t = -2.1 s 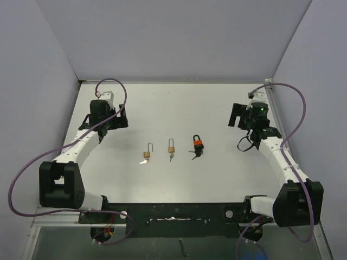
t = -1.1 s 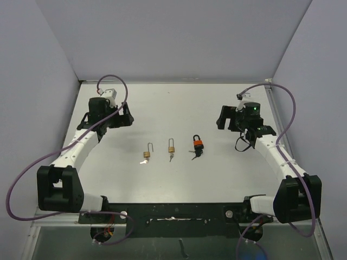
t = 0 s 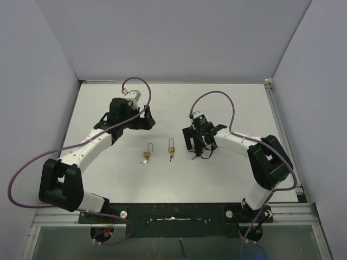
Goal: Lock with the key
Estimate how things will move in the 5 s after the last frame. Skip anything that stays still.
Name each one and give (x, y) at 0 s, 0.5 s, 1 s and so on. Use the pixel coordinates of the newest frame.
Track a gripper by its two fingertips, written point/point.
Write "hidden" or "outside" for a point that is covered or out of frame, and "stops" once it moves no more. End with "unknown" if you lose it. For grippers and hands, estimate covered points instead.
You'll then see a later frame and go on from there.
orange and black padlock: (198, 143) (198, 143) hidden hidden (205, 108) (202, 113) (196, 122) (192, 126) (185, 130) stops
black-headed keys: (197, 154) (197, 154) (197, 154) (198, 153) (202, 136) (203, 130) (199, 138) (199, 142) (196, 142) stops
robot's left gripper: (138, 121)/(154, 122) (135, 120)/(151, 121) (136, 120)/(152, 121) (136, 122)/(152, 122) (143, 107)/(158, 111) (163, 101)/(170, 109) (170, 112)/(170, 120) (170, 111)/(169, 124) (175, 115)/(174, 125) (177, 121)/(177, 125) (178, 120)/(178, 122)
robot's right gripper: (189, 146)/(206, 142) (191, 146)/(204, 143) (194, 147)/(206, 145) (196, 147)/(204, 145) (190, 124)/(198, 119) (198, 127)/(204, 120) (195, 129)/(198, 120) (192, 135)/(193, 126) (186, 139)/(185, 130) stops

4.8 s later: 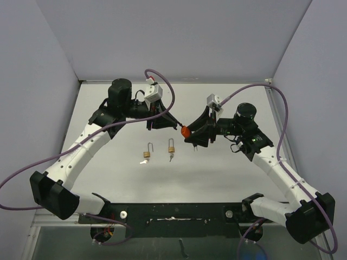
orange and black padlock: (185, 131) (184, 126) (185, 123) (187, 123) (188, 120) (189, 116) (190, 115) (190, 116) (190, 114) (191, 112) (190, 105)
black-headed keys: (195, 144) hidden (188, 132) (190, 132) (191, 131) (197, 129) (198, 127) hidden hidden hidden (201, 116)
robot's left gripper: (178, 122)/(178, 124) (179, 119)/(179, 120) (179, 115)/(179, 117) (183, 117)/(183, 118) (182, 114)/(183, 115) (184, 110)/(184, 111) (185, 108)/(185, 110) (185, 110)/(185, 112) (187, 108)/(187, 110) (185, 107)/(186, 108) (185, 104)/(185, 105)
robot's right gripper: (185, 138)/(186, 129) (184, 136)/(188, 121) (186, 130)/(192, 111) (185, 132)/(189, 112) (183, 130)/(186, 113) (183, 125)/(185, 112) (182, 121)/(183, 116) (183, 125)/(183, 119) (184, 122)/(183, 116) (184, 119)/(183, 113) (184, 115)/(183, 108)

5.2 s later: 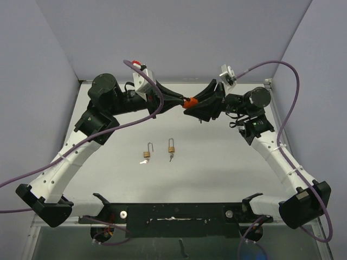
orange and black padlock: (190, 103) (190, 96) (190, 90) (190, 83) (190, 76) (189, 77) (186, 93) (182, 109) (182, 104) (183, 101) (184, 100)
black-headed keys: (201, 116) (198, 111) (200, 106) (199, 98) (198, 93) (194, 94) (187, 112) (182, 128) (182, 121) (183, 117) (184, 116)
robot's left gripper: (185, 100)/(185, 102) (186, 93)/(186, 95) (188, 88)/(189, 90) (189, 83)/(190, 85) (191, 77)/(191, 79) (194, 77)/(195, 79) (196, 95)/(196, 97) (189, 103)/(189, 104) (187, 91)/(187, 92) stops
robot's right gripper: (184, 110)/(184, 104) (183, 103)/(184, 97) (183, 97)/(184, 91) (183, 90)/(184, 84) (182, 84)/(182, 77) (175, 86)/(176, 79) (168, 113)/(172, 94) (182, 116)/(193, 97) (182, 120)/(189, 108) (181, 115)/(184, 109) (181, 112)/(182, 110)

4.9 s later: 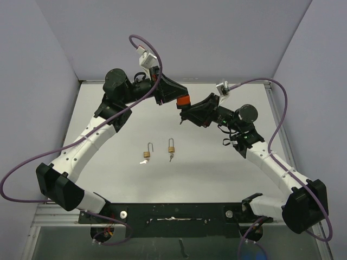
orange and black padlock: (183, 100) (186, 100) (191, 99) (189, 98) (184, 96) (177, 94) (148, 48) (181, 90) (192, 124) (196, 139) (199, 142)
black-headed keys: (183, 115) (187, 117) (191, 117) (190, 116) (186, 116) (185, 125) (194, 164) (211, 136) (215, 132) (213, 139) (211, 144)
robot's left gripper: (188, 90)/(188, 91) (191, 89)/(191, 90) (196, 87)/(196, 88) (191, 82)/(191, 83) (189, 86)/(189, 87) (176, 84)/(176, 85) (132, 28)/(134, 29) (177, 78)/(178, 78) (195, 117)/(196, 118) (201, 133)/(202, 133) (200, 135)/(201, 135)
robot's right gripper: (181, 112)/(182, 109) (183, 111)/(183, 110) (188, 111)/(189, 110) (184, 108)/(185, 106) (182, 113)/(184, 111) (181, 119)/(182, 116) (189, 159)/(189, 158) (211, 128)/(213, 127) (214, 126)/(216, 126) (213, 135)/(215, 135) (210, 140)/(212, 141)

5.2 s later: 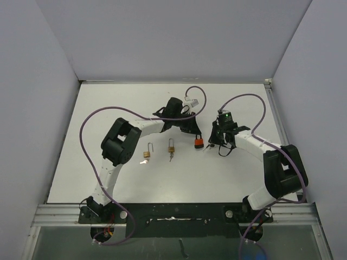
robot's left gripper: (200, 133)/(201, 133) (194, 133)/(198, 134) (190, 127)/(195, 128) (178, 106)/(184, 108) (151, 114)/(160, 115) (136, 118)/(148, 119) (130, 125)/(141, 124) (130, 126)/(141, 126) (130, 126)/(141, 126) (129, 126)/(140, 126) (129, 114)/(140, 113)
robot's right gripper: (210, 142)/(212, 142) (209, 140)/(213, 141) (208, 124)/(220, 125) (214, 104)/(224, 106) (182, 125)/(191, 122) (169, 148)/(181, 142) (163, 152)/(174, 146) (166, 147)/(177, 143) (167, 150)/(178, 148) (171, 150)/(174, 149) (169, 131)/(175, 129)

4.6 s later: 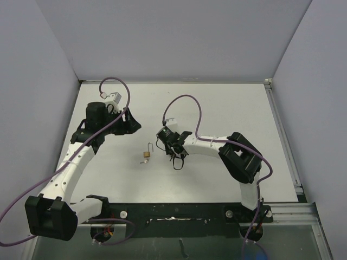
long-shackle brass padlock: hidden hidden (183, 112) (184, 114) (181, 118) (180, 117) stops
small silver key: (171, 157) hidden hidden hidden (187, 133) hidden (184, 130) (184, 130) (182, 128) (178, 127) hidden
robot's left gripper: (129, 126)/(140, 126) (129, 113)/(140, 112) (142, 91)/(149, 96) (159, 99)/(160, 109) (171, 102)/(173, 112) (172, 104)/(173, 110) (173, 108)/(174, 115) (175, 105)/(176, 112) (175, 109)/(175, 110) (174, 107)/(174, 108) (179, 111)/(179, 112)
robot's right gripper: (171, 150)/(175, 149) (170, 128)/(175, 126) (185, 122)/(188, 118) (186, 122)/(187, 116) (184, 126)/(184, 120) (181, 127)/(181, 121) (180, 124)/(181, 119) (180, 125)/(180, 119) (178, 124)/(179, 118) (179, 126)/(182, 114) (178, 123)/(181, 111)

